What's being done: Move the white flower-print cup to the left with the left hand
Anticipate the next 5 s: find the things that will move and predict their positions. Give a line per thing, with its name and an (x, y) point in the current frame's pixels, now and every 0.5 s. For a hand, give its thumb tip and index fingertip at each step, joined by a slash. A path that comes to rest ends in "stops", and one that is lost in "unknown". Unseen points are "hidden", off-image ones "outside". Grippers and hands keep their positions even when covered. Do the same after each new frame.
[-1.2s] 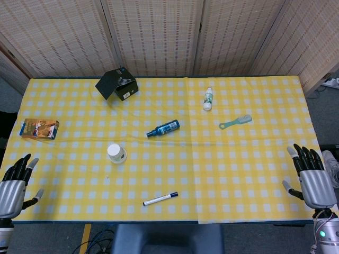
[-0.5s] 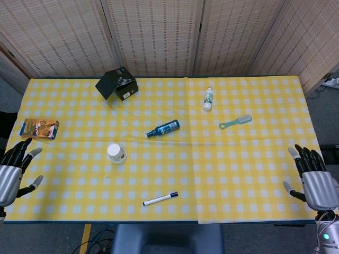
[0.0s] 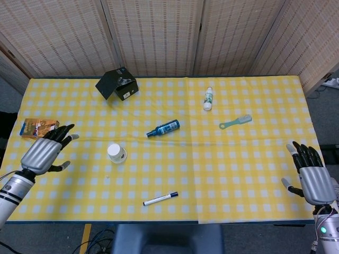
white flower-print cup: (117, 153) (117, 153) (117, 153) (117, 153) (117, 153) (117, 153) (117, 153) (116, 153) (112, 150) (101, 147) (88, 146)
left robot hand: (69, 162)/(78, 136) (91, 158)/(103, 135) (106, 161)/(120, 141) (107, 159)/(120, 140) (107, 158)/(119, 142) (108, 158)/(119, 143) (110, 157)/(119, 144) (109, 157)/(118, 144) (105, 154)/(113, 141) (94, 152)/(101, 138) (81, 153)/(88, 137)

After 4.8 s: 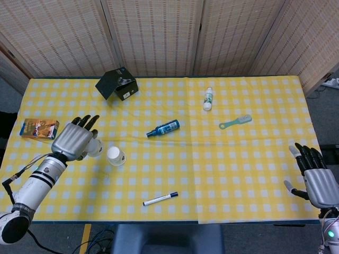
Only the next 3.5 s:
white flower-print cup: (93, 147) (80, 146) (79, 153) (84, 156) stops
left robot hand: (87, 153)/(94, 138) (73, 152)/(79, 137) (72, 158)/(77, 143) (77, 160)/(82, 146) (78, 159)/(84, 144) (77, 160)/(88, 137) (65, 165)/(68, 131) (30, 183)/(19, 151)

